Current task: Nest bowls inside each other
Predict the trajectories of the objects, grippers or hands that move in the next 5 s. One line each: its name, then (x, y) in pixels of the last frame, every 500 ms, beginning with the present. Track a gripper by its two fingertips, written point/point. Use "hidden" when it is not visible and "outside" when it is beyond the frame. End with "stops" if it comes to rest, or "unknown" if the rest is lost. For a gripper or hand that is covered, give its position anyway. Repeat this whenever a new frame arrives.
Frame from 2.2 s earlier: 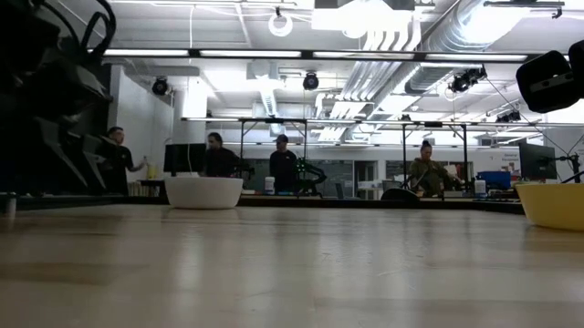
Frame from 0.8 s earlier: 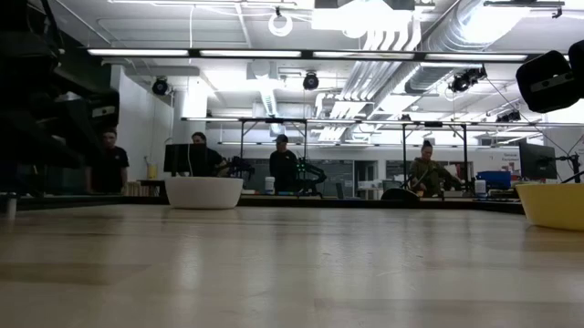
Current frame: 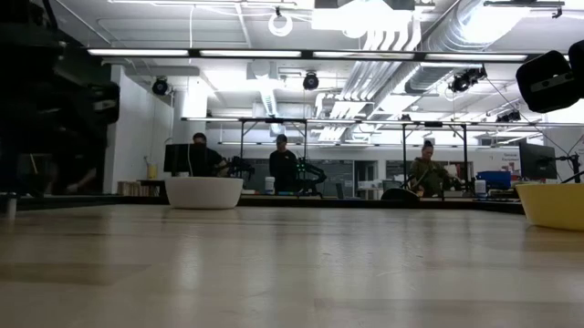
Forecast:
robot's left gripper: (103, 145)/(83, 151) (80, 146)/(55, 153) stops
robot's right gripper: outside outside outside outside outside outside outside (488, 19)/(482, 26) outside (530, 20)/(518, 31) (561, 9)/(543, 22)

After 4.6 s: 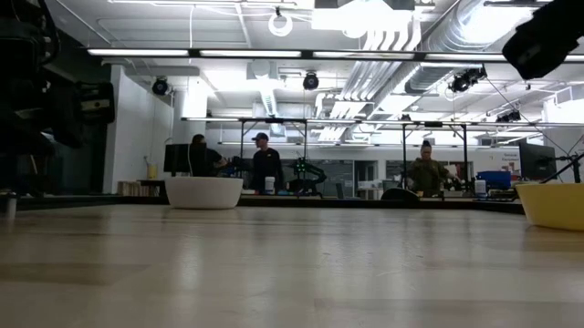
robot's right gripper: (540, 9)/(526, 22) (551, 30)/(536, 41) (531, 42)/(522, 52) (535, 114)/(529, 118) (568, 151)/(567, 153) (578, 165)/(576, 166) (551, 172)/(548, 171) (540, 167)/(534, 167) (509, 172)/(506, 171) (504, 174)/(504, 174) (520, 174)/(517, 173)

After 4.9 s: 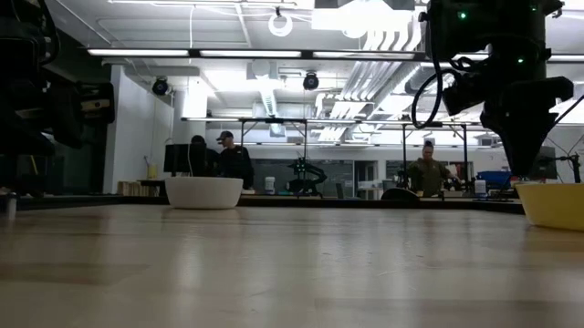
yellow bowl: (578, 207) (578, 207) (578, 207) (578, 207) (578, 207) (576, 207) (566, 206) (556, 206) (485, 200) (395, 195) (328, 171)
robot's right gripper: (518, 174)/(516, 173) (528, 173)/(521, 173) (508, 171)/(496, 169) (524, 174)/(509, 172) (525, 184)/(509, 182) (528, 195)/(512, 193) (513, 193)/(510, 192) (499, 191)/(498, 191) (441, 181)/(441, 181) (379, 175)/(379, 175) (320, 158)/(320, 158)

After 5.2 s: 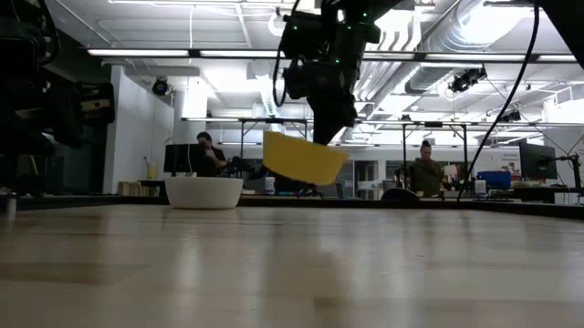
yellow bowl: (304, 159) (309, 160) (305, 159) (288, 150) (278, 145) (280, 143) (281, 144) (284, 142) (286, 136) (288, 131) (288, 131)
robot's left gripper: (80, 146)/(55, 153) (80, 146)/(55, 153) (80, 146)/(55, 153) (82, 142)/(60, 153) (53, 141)/(22, 136) (121, 126)/(110, 116) (160, 79)/(151, 73) (234, 83)/(226, 87) (259, 80)/(250, 88) (268, 83)/(259, 92) (263, 94)/(251, 102)
robot's right gripper: (317, 150)/(317, 150) (325, 153)/(325, 153) (319, 152)/(319, 152) (302, 145)/(302, 145) (296, 142)/(296, 142) (298, 142)/(298, 142) (297, 141)/(298, 141) (305, 142)/(305, 142) (306, 141)/(306, 141) (302, 136)/(302, 137) (301, 135)/(301, 135)

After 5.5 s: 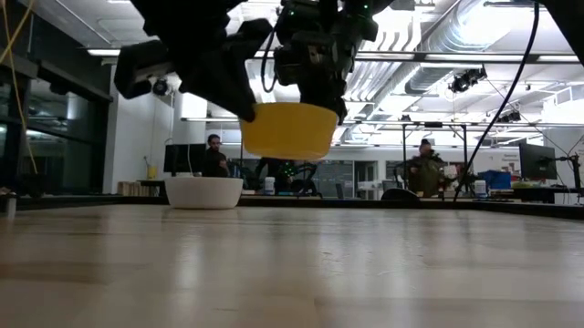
yellow bowl: (288, 131) (281, 125) (275, 124) (275, 122) (271, 123) (260, 138) (246, 151) (232, 151) (222, 158) (211, 165) (204, 172)
robot's left gripper: (264, 105)/(263, 106) (260, 101)/(260, 101) (257, 102)/(257, 102) (256, 103)/(256, 103) (251, 106)/(251, 106) (246, 116)/(246, 116) (242, 139)/(242, 139) (234, 128)/(234, 128) (206, 135)/(206, 135) (206, 155)/(206, 155) (208, 166)/(208, 166)
robot's right gripper: (298, 133)/(298, 133) (289, 127)/(289, 127) (278, 121)/(278, 121) (277, 113)/(278, 121) (269, 86)/(272, 101) (287, 51)/(290, 64) (308, 53)/(310, 67) (325, 47)/(325, 64) (319, 41)/(319, 59) (313, 37)/(313, 55) (313, 36)/(313, 55)

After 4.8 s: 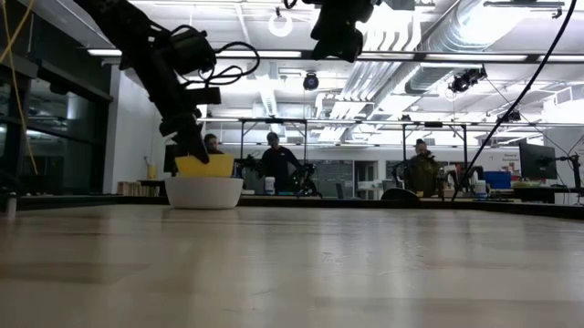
yellow bowl: (204, 169) (204, 176) (204, 183) stops
robot's left gripper: (210, 155)/(210, 155) (212, 170)/(212, 171) (211, 166)/(211, 170) (219, 149)/(218, 152) (241, 125)/(238, 126) (241, 111)/(234, 112) (237, 106)/(228, 106) (237, 106)/(228, 106) (240, 104)/(231, 104) stops
robot's right gripper: (313, 37)/(313, 55) (314, 32)/(314, 51) (314, 32)/(313, 51) (326, 51)/(327, 67) (409, 106)/(414, 113) (504, 120)/(517, 121) outside outside outside outside outside

